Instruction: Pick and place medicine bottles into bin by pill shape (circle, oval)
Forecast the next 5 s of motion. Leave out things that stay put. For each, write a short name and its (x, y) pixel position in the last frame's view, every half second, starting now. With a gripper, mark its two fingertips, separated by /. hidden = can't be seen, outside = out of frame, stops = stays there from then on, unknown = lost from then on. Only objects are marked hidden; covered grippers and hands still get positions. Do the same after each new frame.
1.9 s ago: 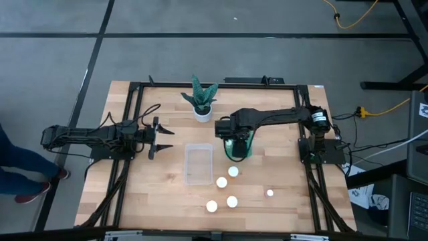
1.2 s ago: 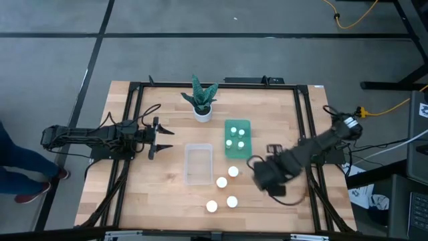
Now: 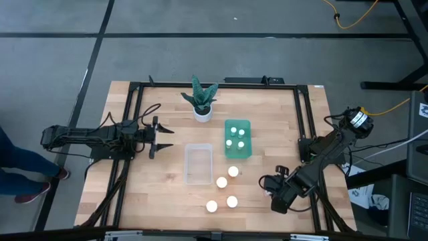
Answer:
robot's right gripper: (270, 195)/(271, 188) (267, 198)/(267, 190) (267, 198)/(267, 190) (265, 197)/(265, 189) (264, 194)/(265, 189) (241, 160)/(242, 155) (235, 151)/(237, 147) (233, 152)/(234, 148) (233, 155)/(234, 148) (231, 155)/(233, 147) (256, 162)/(256, 154)

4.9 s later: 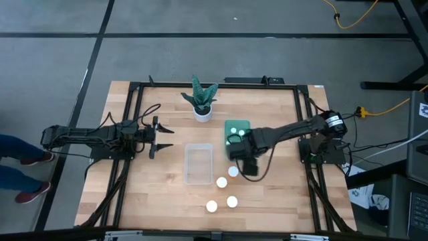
robot's right gripper: (247, 160)/(248, 151) (269, 167)/(270, 159) (267, 175)/(268, 169) (266, 176)/(267, 170) (262, 168)/(263, 161) (256, 175)/(255, 169) (255, 160)/(253, 154) (260, 153)/(259, 147) (268, 150)/(266, 143) (270, 147)/(269, 140) (269, 144)/(268, 137)

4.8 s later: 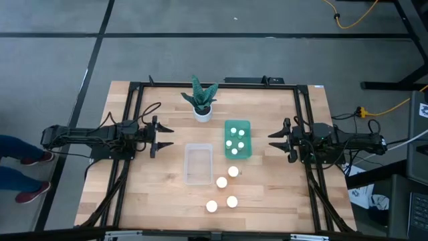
robot's left gripper: (174, 133)/(174, 143) (174, 132)/(174, 143) (174, 132)/(174, 143) (174, 132)/(174, 143) (175, 131)/(175, 141) (174, 131)/(172, 140) (189, 146)/(183, 160) (223, 164)/(219, 178) (224, 186)/(220, 199) (209, 208)/(205, 221) (214, 200)/(211, 213)

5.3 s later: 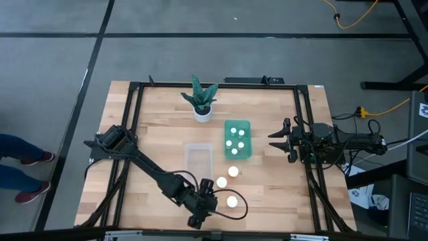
large white-capped amber bottle: (211, 206) (211, 206) (211, 206) (211, 206) hidden hidden hidden (205, 191) hidden (201, 153) (201, 153)
robot's left gripper: (215, 201)/(212, 214) (216, 197)/(213, 212) (214, 197)/(211, 212) (214, 197)/(211, 211) (217, 199)/(214, 212) (217, 198)/(214, 211) (216, 201)/(214, 210) (207, 177)/(206, 187) (206, 155)/(205, 164) (204, 149)/(205, 157) (204, 148)/(205, 158)

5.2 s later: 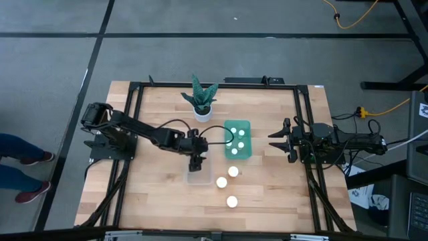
robot's left gripper: (206, 147)/(206, 158) (215, 148)/(215, 159) (227, 175)/(225, 188) (234, 188)/(231, 200) (233, 182)/(231, 195) (228, 175)/(225, 191) (224, 174)/(223, 189) (220, 174)/(219, 188) (223, 175)/(222, 189) (225, 176)/(224, 189) (228, 182)/(227, 191)

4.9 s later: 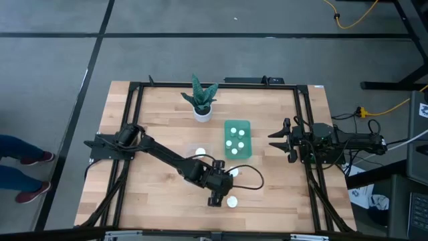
robot's left gripper: (227, 181)/(226, 191) (208, 173)/(207, 183) (196, 159)/(196, 168) (196, 153)/(197, 161) (193, 153)/(195, 163) (198, 151)/(199, 163) (230, 161)/(229, 175) (249, 170)/(246, 184) (251, 174)/(249, 187) (248, 170)/(247, 183) (239, 164)/(238, 179)

